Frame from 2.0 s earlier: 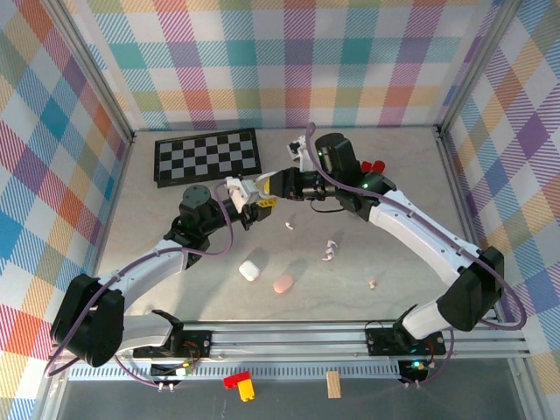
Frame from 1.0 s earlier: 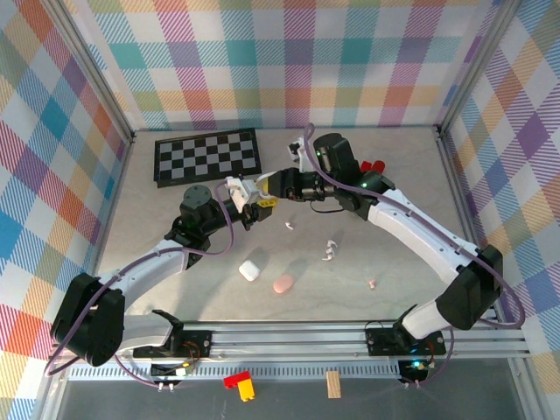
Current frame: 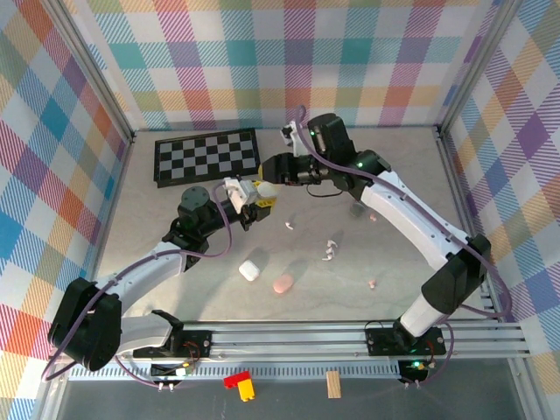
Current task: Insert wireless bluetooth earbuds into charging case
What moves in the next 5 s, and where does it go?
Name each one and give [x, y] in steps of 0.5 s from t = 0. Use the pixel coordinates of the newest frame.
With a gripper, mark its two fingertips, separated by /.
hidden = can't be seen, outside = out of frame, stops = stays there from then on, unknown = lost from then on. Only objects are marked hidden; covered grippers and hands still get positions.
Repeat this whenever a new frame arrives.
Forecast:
pale lavender oval charging case: [266, 189] [266, 182] [266, 180] [287, 184] [297, 191] [303, 198] [309, 205] stops
robot's left gripper: [270, 188]/[276, 199] [270, 181]/[276, 191] [272, 179]/[277, 190] [266, 176]/[283, 207] [265, 201]/[280, 230] [260, 201]/[277, 229] [264, 217]/[280, 245] [278, 255]/[291, 282] [277, 270]/[290, 295] [283, 277]/[288, 288] [290, 261]/[296, 273]
robot's right gripper: [263, 171]/[272, 171] [278, 173]/[291, 178] [269, 175]/[272, 179] [288, 178]/[291, 181] [316, 194]/[321, 197] [310, 199]/[316, 203] [319, 185]/[337, 194] [334, 202]/[353, 211] [335, 204]/[354, 212] [336, 203]/[355, 212] [335, 219]/[352, 225]

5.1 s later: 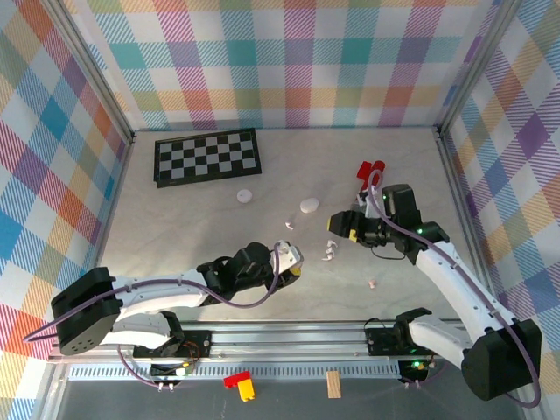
pink charging case: hidden hidden [310, 246] [313, 227] [314, 205] [317, 201] stops
robot's left gripper: [293, 258]/[298, 270] [309, 247]/[313, 260] [309, 246]/[314, 260] [304, 220]/[320, 249] [315, 203]/[328, 226] [315, 197]/[324, 215] [321, 197]/[328, 215] [324, 199]/[329, 214] stops
robot's right gripper: [330, 225]/[346, 230] [312, 250]/[324, 253] [312, 249]/[315, 249] [320, 225]/[322, 226] [321, 198]/[321, 202] [328, 193]/[327, 197] [328, 197]/[328, 201] [328, 198]/[328, 202] [328, 197]/[327, 201] [327, 197]/[327, 201] [330, 188]/[332, 201]

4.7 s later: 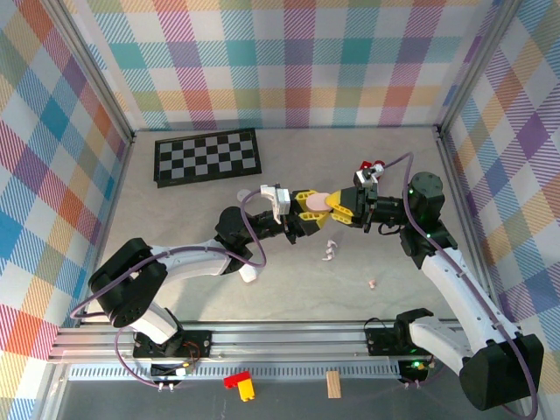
pink charging case: [319, 202] [315, 202] [300, 200] [300, 200] [298, 201] [296, 203] [293, 204] [291, 204] stops
robot's left gripper: [325, 200]/[329, 213] [319, 198]/[322, 209] [305, 197]/[308, 209] [305, 199]/[308, 211] [304, 202]/[307, 213] [302, 206]/[305, 217] [298, 207]/[300, 218] [295, 207]/[298, 219] stops
robot's right gripper: [327, 197]/[327, 202] [336, 183]/[345, 192] [327, 198]/[351, 182] [308, 205]/[333, 184] [310, 194]/[337, 177] [311, 184]/[340, 172] [349, 184]/[381, 185] [368, 224]/[391, 228] [374, 214]/[386, 217] [374, 213]/[382, 215] [374, 214]/[379, 215]

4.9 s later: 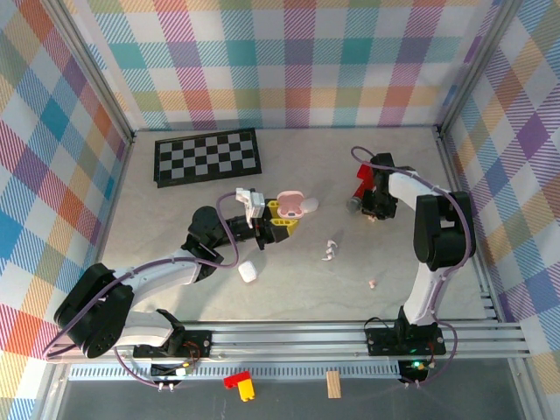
pink charging case: [291, 205] [273, 203] [257, 203] [253, 207] [252, 207] [252, 207] [260, 200] [268, 193] [277, 187] [289, 186] [296, 193]
pink earbud: [372, 217] [350, 221] [332, 225] [332, 225] [333, 225] [333, 224] [330, 220] [327, 215] [322, 210] [310, 202] [298, 198]
robot's left gripper: [295, 208]/[297, 219] [273, 200]/[277, 210] [261, 205]/[266, 215] [257, 209]/[262, 219] [256, 210]/[262, 219] [256, 210]/[262, 220] [258, 210]/[263, 220] [268, 205]/[273, 214] [280, 190]/[285, 199] [294, 190]/[299, 200] [300, 194]/[305, 205]
robot's right gripper: [374, 214]/[379, 215] [354, 218]/[359, 219] [332, 221]/[338, 220] [328, 219]/[340, 215] [333, 221]/[342, 217] [336, 221]/[341, 218] [333, 217]/[338, 216] [332, 212]/[337, 213] [323, 204]/[327, 206] [313, 196]/[317, 199] [299, 191]/[302, 193]

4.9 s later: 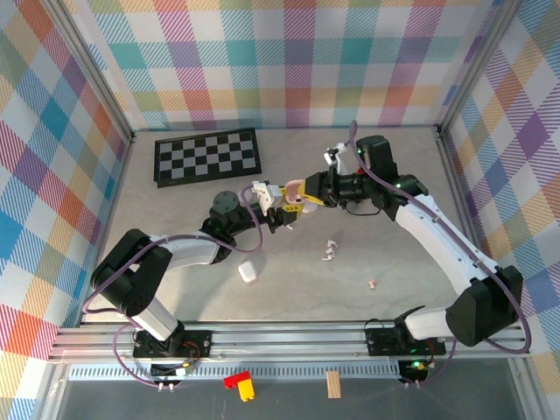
pink charging case: [296, 192] [296, 193] [296, 193] [295, 193] [293, 193] [290, 193] [288, 194] [282, 195] [266, 197] [255, 199] [255, 199]
pink earbud: [298, 198] [296, 198] [294, 198] [291, 199] [289, 199] [286, 200] [284, 201] [278, 202] [262, 205] [253, 207] [253, 207]
pink earbud: [372, 283] [372, 283] [372, 283] [372, 283] [372, 283] [372, 283] [371, 283] [364, 280] [348, 273] [338, 270] [338, 270]
robot's left gripper: [300, 195]/[304, 205] [300, 194]/[305, 205] [300, 195]/[304, 205] [300, 195]/[305, 205] [298, 191]/[303, 201] [291, 192]/[296, 202] [290, 195]/[296, 206] [288, 196]/[293, 206] [263, 200]/[270, 209] [256, 202]/[264, 211] [256, 203]/[264, 211]
robot's right gripper: [302, 190]/[305, 192] [294, 190]/[298, 192] [292, 193]/[296, 195] [293, 192]/[299, 195] [319, 192]/[332, 195] [368, 247]/[387, 254] [370, 277]/[383, 282] [371, 278]/[377, 281] [337, 266]/[343, 266] [337, 266]/[346, 264] [337, 262]/[347, 259]

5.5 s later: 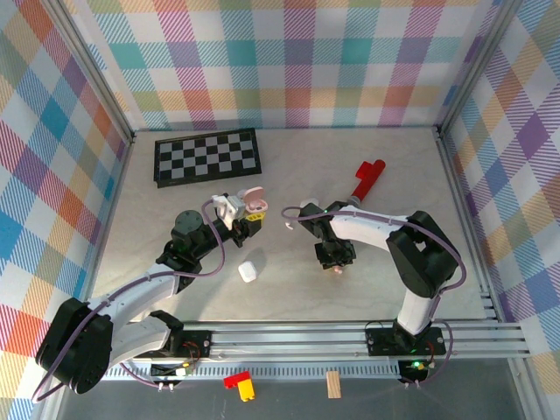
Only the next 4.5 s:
pink charging case: [255, 199] [256, 200] [257, 200] [260, 201] [271, 201] [279, 204] [281, 208] [283, 211] [282, 208] [279, 204]
pink earbud: [253, 207] [254, 207] [254, 207] [257, 208] [267, 208] [274, 209] [275, 212] [277, 215] [276, 212] [273, 208]
pink earbud: [338, 270] [340, 270] [341, 270] hidden hidden hidden hidden [285, 220] [284, 217] [282, 213]
robot's left gripper: [256, 203]/[264, 211] [257, 203]/[264, 212] [257, 203]/[265, 212] [259, 205]/[266, 214] [272, 202]/[278, 213] [283, 210]/[286, 221] [286, 217]/[288, 228] [286, 216]/[287, 227] [285, 213]/[287, 224] [283, 207]/[286, 218]
robot's right gripper: [336, 264]/[346, 261] [339, 266]/[348, 263] [344, 267]/[351, 264] [344, 264]/[349, 262] [325, 227]/[331, 226] [303, 215]/[307, 214] [292, 216]/[295, 214] [291, 216]/[295, 214] [290, 214]/[300, 210] [282, 186]/[297, 179]

